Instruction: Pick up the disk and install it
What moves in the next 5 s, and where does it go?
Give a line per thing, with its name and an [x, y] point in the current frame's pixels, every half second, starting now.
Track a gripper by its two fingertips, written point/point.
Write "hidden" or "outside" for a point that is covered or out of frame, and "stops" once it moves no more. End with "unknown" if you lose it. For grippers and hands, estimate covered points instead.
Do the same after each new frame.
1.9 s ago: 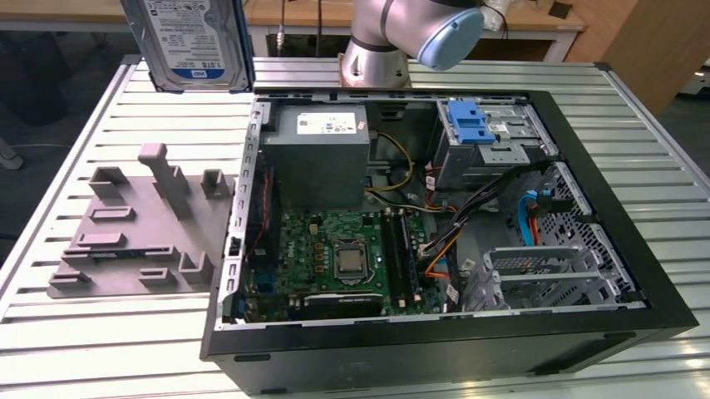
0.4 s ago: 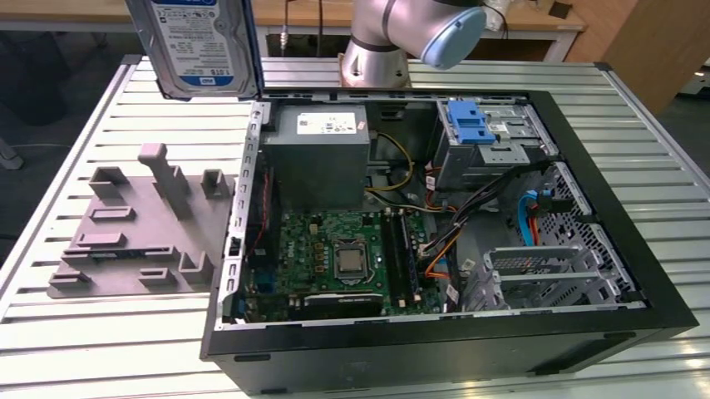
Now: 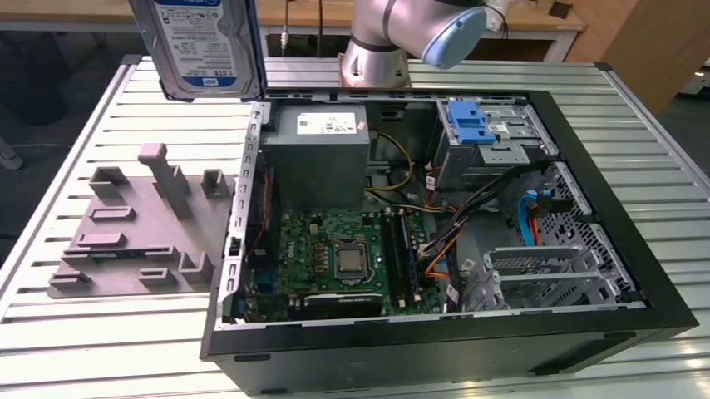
hard disk in blue caddy: [197, 29] [201, 30] [204, 30] [209, 31] [214, 32] [219, 32] [224, 33] [230, 33] [237, 34] [244, 36] [252, 38]
gripper: outside outside outside outside outside outside/[174, 0] outside/[180, 1] outside/[187, 1] outside/[195, 2] outside/[202, 4] outside/[216, 7]

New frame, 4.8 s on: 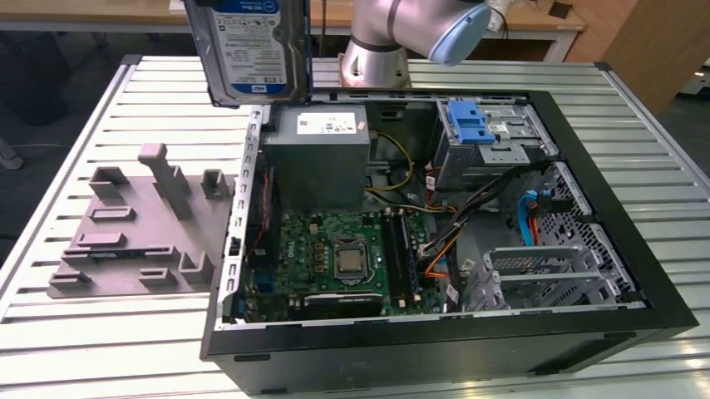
hard disk in blue caddy: [248, 37] [257, 41] [266, 46] [273, 53] [278, 62] [302, 65] [327, 68] [351, 69] [373, 71] [392, 72] [401, 75]
gripper: outside/[208, 6] outside/[227, 9] [236, 0]/[232, 15] [237, 7]/[232, 22] [244, 16]/[239, 32] [267, 22]/[264, 38] [293, 26]/[292, 41] [319, 28]/[318, 44] [343, 30]/[344, 45] [366, 31]/[369, 47] [371, 37]/[373, 53]

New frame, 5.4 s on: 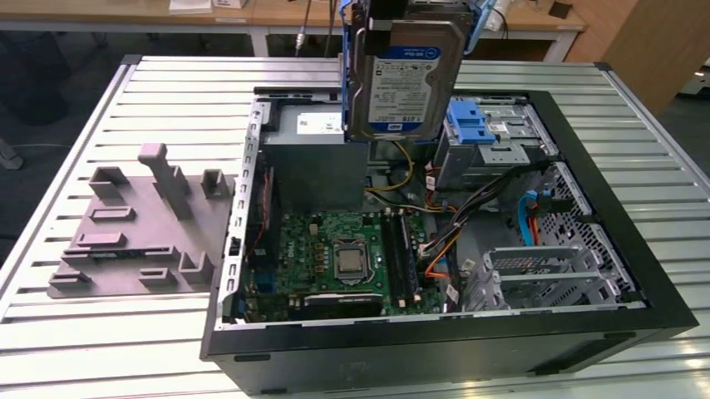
hard disk in blue caddy: [403, 78] [403, 78] [403, 78] [403, 78] [405, 83] [409, 93] [413, 107] [417, 120] [431, 126] [446, 132] [453, 150]
gripper: [371, 37]/[373, 53] [371, 38]/[373, 54] [371, 38]/[374, 54] [371, 39]/[373, 55] [371, 41]/[374, 57] [373, 52]/[376, 69] [376, 67]/[379, 86] [379, 79]/[383, 99] [396, 82]/[401, 103] [408, 91]/[413, 112] [411, 110]/[417, 134]

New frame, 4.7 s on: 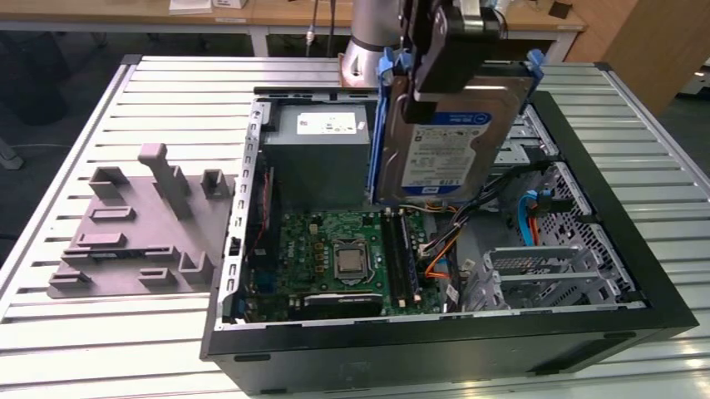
hard disk in blue caddy: [448, 140] [456, 156] [470, 168] [488, 177] [505, 185] [522, 193] [536, 198] [546, 198] [556, 199] [563, 200] [568, 202]
gripper: [409, 98]/[414, 120] [414, 117]/[419, 141] [432, 124]/[439, 149] [447, 136]/[455, 163] [454, 154]/[463, 182] [480, 158]/[490, 186] [504, 159]/[516, 187] [505, 160]/[517, 187] [521, 161]/[534, 188] [536, 163]/[549, 190] [536, 164]/[550, 191]

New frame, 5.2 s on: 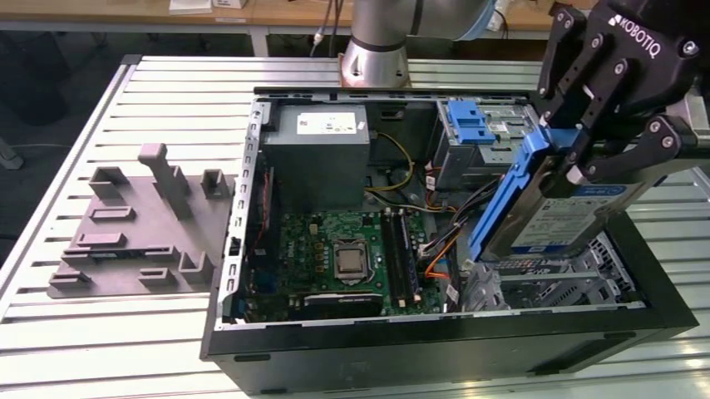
hard disk in blue caddy: [570, 203] [576, 205] [581, 207] [586, 209] [590, 210] [591, 212] [591, 213] [591, 215] stops
gripper: [538, 165]/[552, 192] [544, 169]/[557, 196] [553, 170]/[567, 197] [559, 171]/[573, 198] [563, 173]/[577, 199] [565, 175]/[580, 201] [566, 177]/[580, 203] [565, 179]/[579, 205] stops

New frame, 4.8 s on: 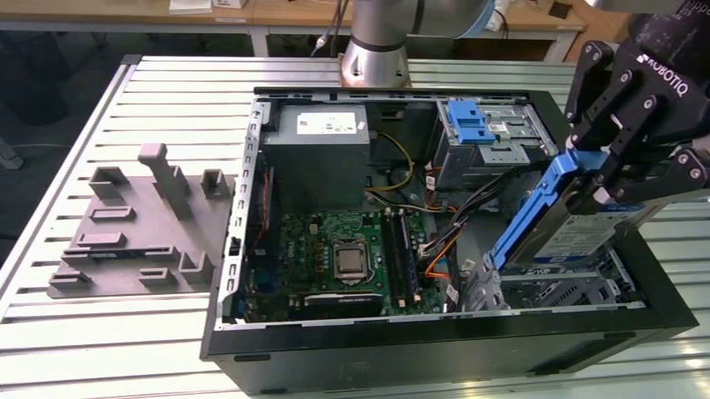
hard disk in blue caddy: [589, 219] [588, 220] [587, 221] [586, 223] [585, 224] [584, 225] [583, 227] [581, 228] [579, 231] [577, 234] [574, 238]
gripper: [563, 183]/[577, 209] [564, 184]/[578, 211] [563, 185]/[577, 212] [561, 188]/[575, 214] [559, 191]/[572, 217] [558, 193]/[571, 219] [558, 193]/[571, 219] [556, 194]/[570, 220] [554, 197]/[567, 223] [551, 201]/[564, 227] [548, 205]/[561, 230]

